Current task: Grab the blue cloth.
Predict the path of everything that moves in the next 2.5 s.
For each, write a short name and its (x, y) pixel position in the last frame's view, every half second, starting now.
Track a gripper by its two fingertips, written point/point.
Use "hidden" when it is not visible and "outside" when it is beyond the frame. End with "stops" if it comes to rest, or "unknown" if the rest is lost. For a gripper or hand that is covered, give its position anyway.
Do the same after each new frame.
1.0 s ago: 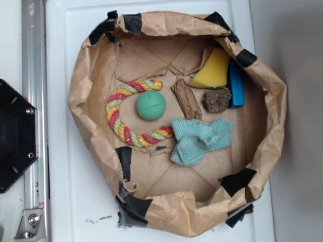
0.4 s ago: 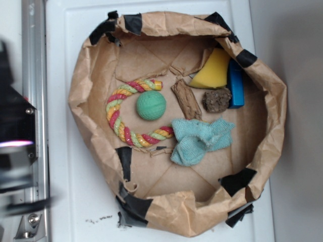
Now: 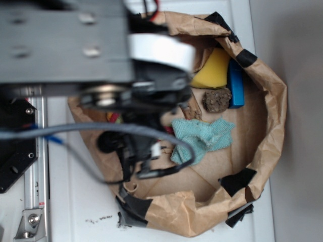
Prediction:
light blue cloth: (200, 140) (200, 142) (201, 146) (202, 152) (203, 159) (204, 165)
black robot gripper: (130, 107)/(165, 113) (172, 108)/(203, 117) (185, 118)/(213, 127) (188, 129)/(214, 135) (196, 136)/(220, 143) (204, 144)/(226, 151)

